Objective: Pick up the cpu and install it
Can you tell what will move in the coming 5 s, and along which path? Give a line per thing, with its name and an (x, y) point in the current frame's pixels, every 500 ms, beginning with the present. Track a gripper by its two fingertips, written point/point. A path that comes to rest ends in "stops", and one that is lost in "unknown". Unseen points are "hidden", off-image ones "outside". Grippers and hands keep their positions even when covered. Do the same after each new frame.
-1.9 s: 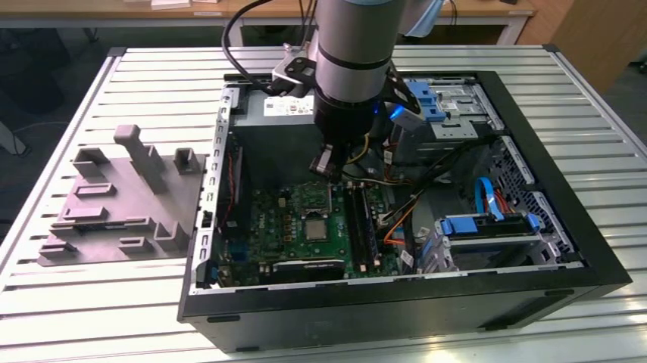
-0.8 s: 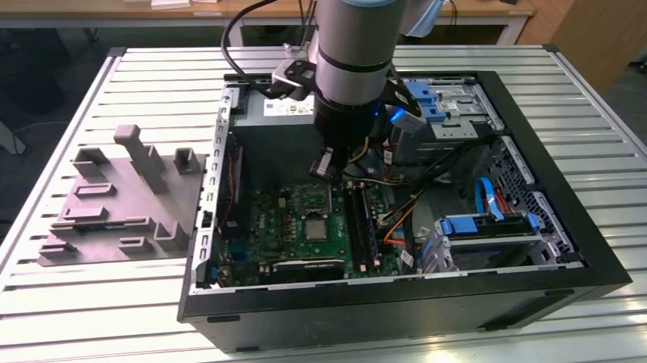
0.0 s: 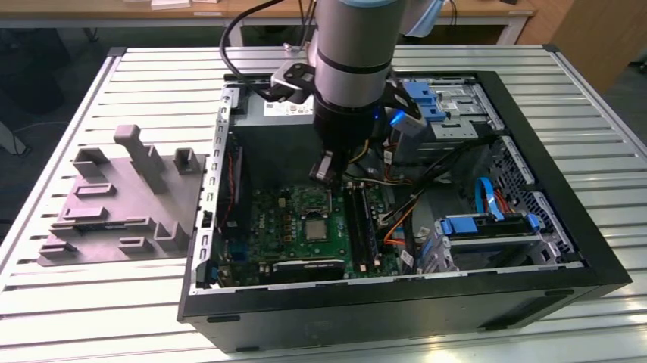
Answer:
metal CPU socket load plate: (314, 198) (314, 198) (314, 199) (314, 200) (314, 202) (315, 210) (315, 218) (315, 225) stops
gripper: (335, 190)/(335, 191) (335, 192)/(335, 192) (335, 193)/(335, 194) (335, 195)/(335, 195) (335, 197)/(335, 197) (335, 199)/(335, 199) (334, 202)/(334, 202) stops

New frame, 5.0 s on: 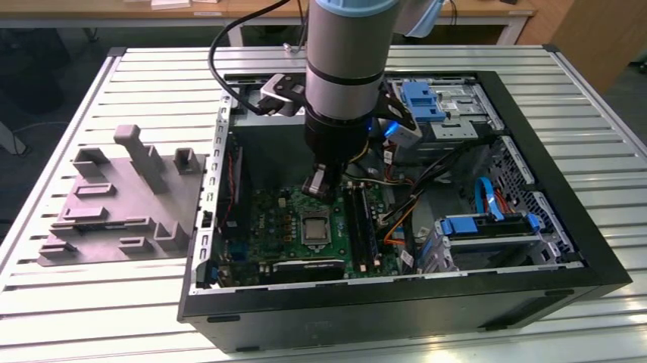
gripper: (330, 203)/(330, 204) (335, 202)/(335, 202) (337, 197)/(337, 197) (337, 196)/(337, 196) (337, 196)/(337, 196) (337, 196)/(337, 196) (337, 195)/(337, 195) (338, 195)/(337, 195) (340, 194)/(340, 195) (344, 193)/(344, 194) (345, 191)/(345, 192)

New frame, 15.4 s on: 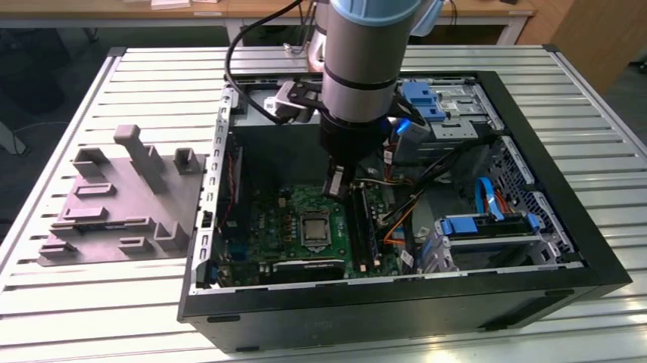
gripper: (341, 202)/(341, 202) (341, 205)/(341, 206) (341, 207)/(341, 207) (340, 209)/(340, 210) (340, 212)/(340, 212) (340, 214)/(340, 214) (340, 217)/(340, 218) (341, 218)/(340, 219) (341, 219)/(341, 219) stops

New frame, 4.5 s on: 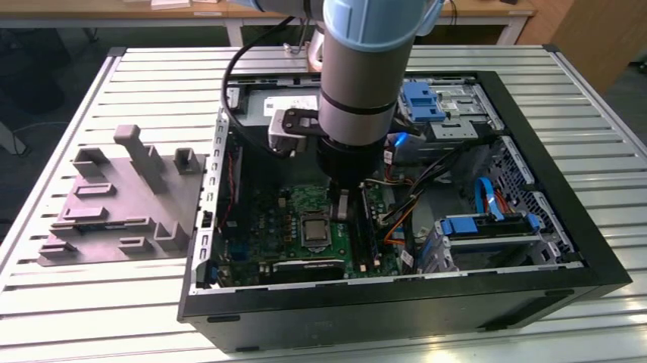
gripper: (340, 221)/(340, 221) (340, 223)/(340, 224) (340, 226)/(340, 226) (340, 229)/(340, 229) (340, 231)/(340, 231) stops

